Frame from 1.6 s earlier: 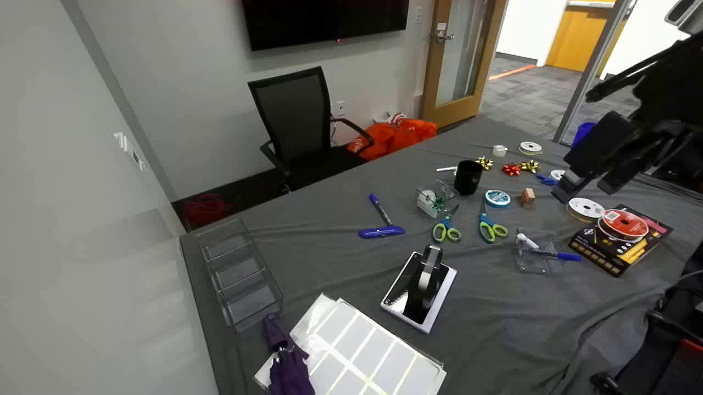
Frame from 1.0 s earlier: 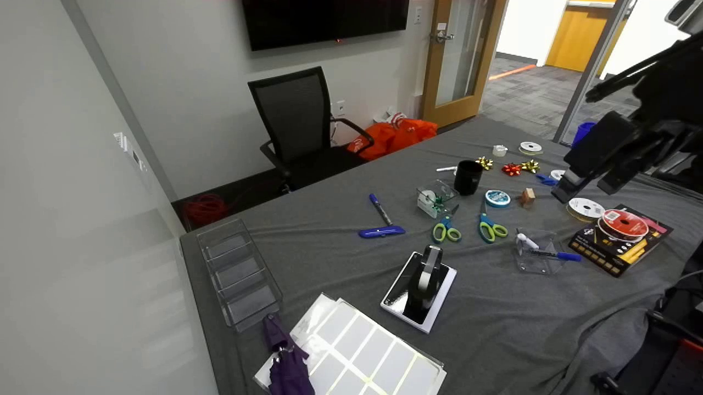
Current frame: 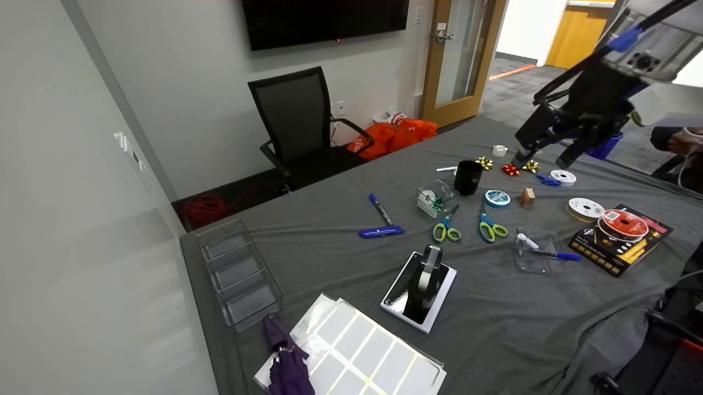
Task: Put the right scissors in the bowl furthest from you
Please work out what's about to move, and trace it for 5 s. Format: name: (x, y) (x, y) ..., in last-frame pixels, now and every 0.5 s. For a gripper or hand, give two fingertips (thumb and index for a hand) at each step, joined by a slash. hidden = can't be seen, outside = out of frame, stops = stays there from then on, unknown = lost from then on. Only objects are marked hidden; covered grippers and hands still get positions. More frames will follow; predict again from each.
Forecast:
operator's hand: (683, 133)/(694, 140) (686, 130)/(697, 138) (689, 126)/(700, 133) (695, 106)/(702, 113) (687, 120)/(700, 127) (682, 133)/(696, 141) (681, 142)/(694, 151) (682, 148)/(695, 158) (682, 152)/(694, 162) (681, 157)/(693, 165) (687, 157)/(699, 167)
gripper: (559, 162)/(519, 163) (530, 162)/(493, 164) (511, 163)/(477, 164) (511, 163)/(476, 164) (513, 182)/(480, 184) (509, 198)/(479, 202) (507, 201)/(478, 204) (507, 202)/(479, 205) (501, 204)/(479, 207) (497, 207)/(476, 209) (491, 213)/(473, 215)

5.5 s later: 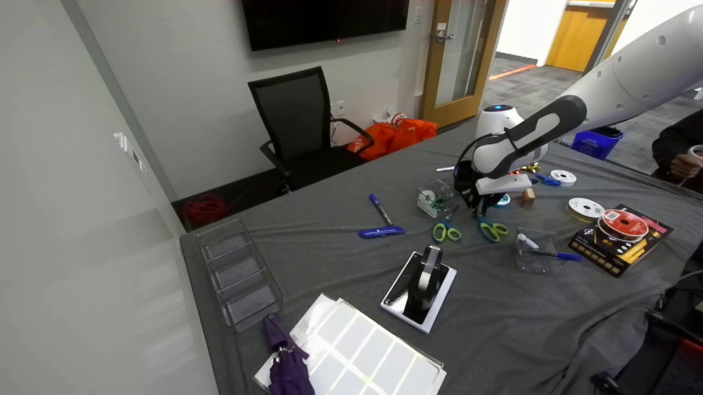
operator's hand: (687, 156)/(699, 166) (691, 144)/(701, 152) (696, 131)/(702, 140) (696, 133)/(702, 143) (695, 146)/(702, 155) (690, 155)/(701, 164) stops
gripper: (482, 214)/(475, 215) (482, 215)/(476, 216) (486, 210)/(479, 211) (492, 205)/(484, 206) (498, 207)/(481, 209) (492, 214)/(479, 217) (489, 221)/(477, 224) (490, 220)/(475, 223) (489, 219)/(475, 222) (490, 217)/(474, 221) (485, 221)/(478, 222)

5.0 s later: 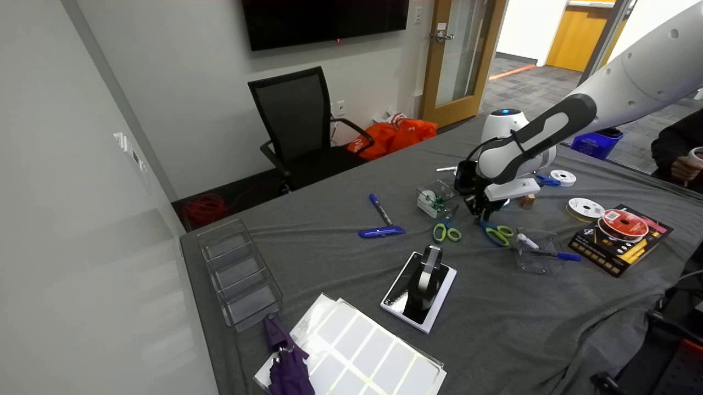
green and blue scissors: (491, 228) (491, 228) (490, 219) (493, 210) (489, 209) (485, 209) (472, 207) (451, 205) (439, 202) (440, 199) (441, 197)
operator's hand: (687, 158)/(699, 168) (690, 146)/(701, 156) (694, 128)/(702, 138) (698, 126)/(702, 136) (682, 120)/(688, 130) (665, 113)/(674, 124) (649, 114)/(659, 126) (635, 123)/(645, 135) (625, 128)/(636, 139) (623, 126)/(635, 137) (623, 132)/(632, 142)
gripper: (485, 221)/(478, 222) (485, 221)/(478, 222) (483, 212)/(476, 213) (485, 203)/(478, 203) (492, 201)/(485, 201) (485, 205)/(477, 205) (464, 195)/(455, 193) (447, 195)/(439, 193) (437, 200)/(430, 198) (444, 199)/(436, 198) (444, 194)/(437, 192)

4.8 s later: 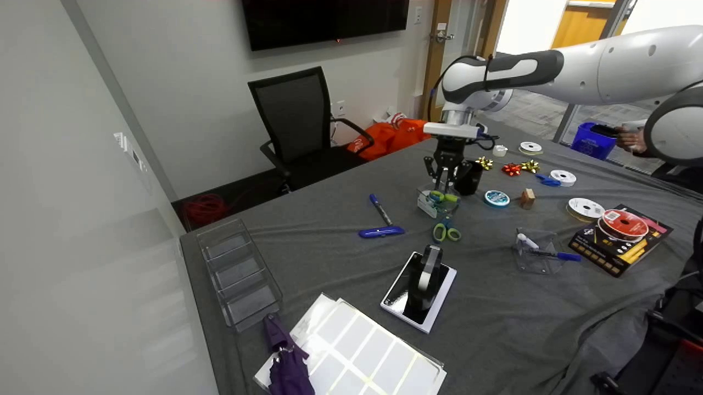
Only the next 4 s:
gripper: (445, 194)/(438, 193) (442, 199)/(434, 197) (440, 204)/(432, 202) (440, 203)/(433, 201) (441, 194)/(434, 192) (441, 199)/(434, 196) (444, 200)/(431, 196) (451, 198)/(425, 190) (451, 186)/(424, 178)

